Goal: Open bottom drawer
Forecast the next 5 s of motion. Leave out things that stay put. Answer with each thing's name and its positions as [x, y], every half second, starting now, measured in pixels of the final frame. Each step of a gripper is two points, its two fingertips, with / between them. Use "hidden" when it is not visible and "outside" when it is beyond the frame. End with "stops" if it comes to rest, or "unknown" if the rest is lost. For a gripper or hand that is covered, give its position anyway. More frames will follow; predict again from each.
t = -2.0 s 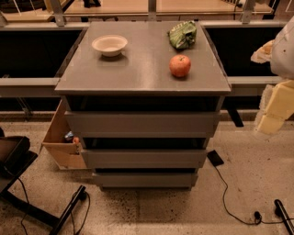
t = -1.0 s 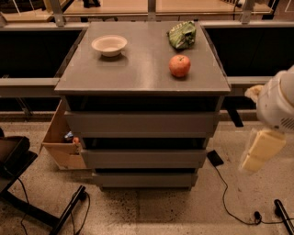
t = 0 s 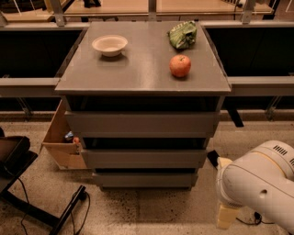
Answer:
robot gripper with yellow fingers: [219, 160]/[222, 227] [212, 167]/[214, 230] [205, 173]/[205, 229] [198, 177]/[196, 227] [195, 179]/[192, 227] [189, 179]/[187, 225] [177, 178]/[176, 219] [173, 176]/[173, 215] [172, 173]/[172, 209] [170, 171]/[170, 205] [169, 170]/[168, 201]

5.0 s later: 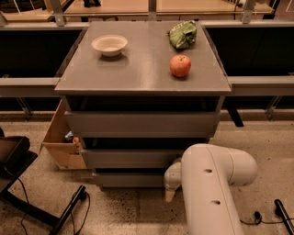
gray drawer: [145, 175] [145, 176] [145, 178] [145, 180] [145, 183] [145, 185] [145, 187] [146, 188] [146, 190] [146, 193] [145, 194]
robot gripper with yellow fingers: [169, 170]/[168, 201] [169, 174]/[168, 191] [169, 178]/[170, 187] [170, 182]/[170, 189] [171, 186]/[171, 193] [173, 189]/[173, 197] [174, 193]/[174, 200] [176, 194]/[176, 202] [177, 197]/[177, 205] [179, 203]/[179, 213] [179, 203]/[179, 214]

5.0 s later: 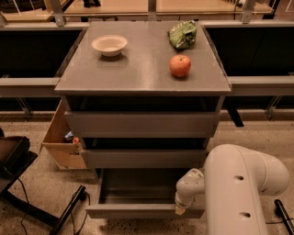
gray drawer: [145, 194] [145, 194] [145, 194] [145, 194] [145, 196] [145, 197] [144, 200] [145, 202] [145, 203] stops
robot gripper with yellow fingers: [179, 203]/[179, 214] [179, 199]/[178, 218] [179, 196]/[177, 222] [180, 195]/[177, 226] [181, 200]/[178, 230] [182, 206]/[180, 233] [185, 218]/[183, 230] [186, 222]/[185, 232] [187, 223]/[186, 233] [188, 225]/[187, 233] [189, 227]/[188, 233]

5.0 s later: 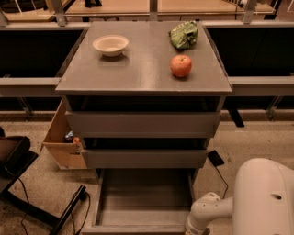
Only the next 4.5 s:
gray drawer: [146, 205] [146, 206] [146, 207] [145, 208] [144, 211] stops
robot gripper with yellow fingers: [189, 227]/[188, 233] [190, 229]/[190, 233] [192, 231]/[191, 233] [193, 233]/[193, 233] [196, 233]/[195, 233] [198, 233]/[197, 233] [199, 233]/[198, 233] [199, 233]/[198, 233] [200, 233]/[198, 233] [199, 229]/[197, 233]

